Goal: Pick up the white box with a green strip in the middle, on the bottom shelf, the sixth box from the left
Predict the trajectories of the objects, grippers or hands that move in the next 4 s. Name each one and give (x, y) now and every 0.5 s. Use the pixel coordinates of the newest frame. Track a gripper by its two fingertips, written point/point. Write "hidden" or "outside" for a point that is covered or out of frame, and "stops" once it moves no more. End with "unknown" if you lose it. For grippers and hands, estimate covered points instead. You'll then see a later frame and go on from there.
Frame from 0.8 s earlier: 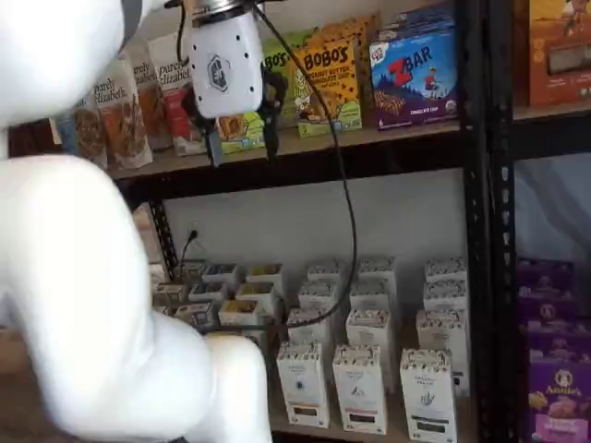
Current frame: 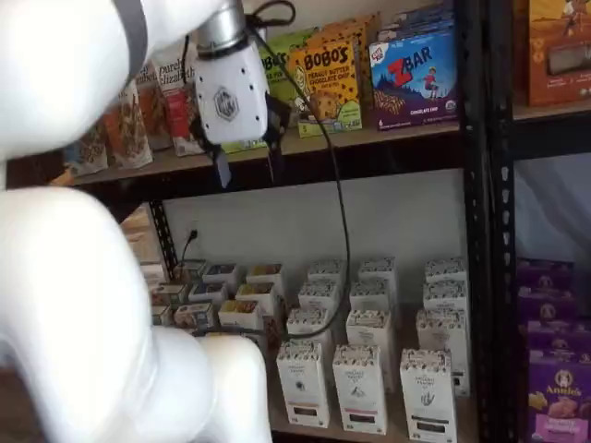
gripper: (227, 178)/(275, 173) (246, 222)/(291, 217) (269, 255)/(312, 249) (284, 278)/(326, 271) (299, 295)/(339, 290) (327, 312)/(366, 307) (344, 328)/(383, 325) (354, 347)/(392, 344) (365, 362)/(402, 358)

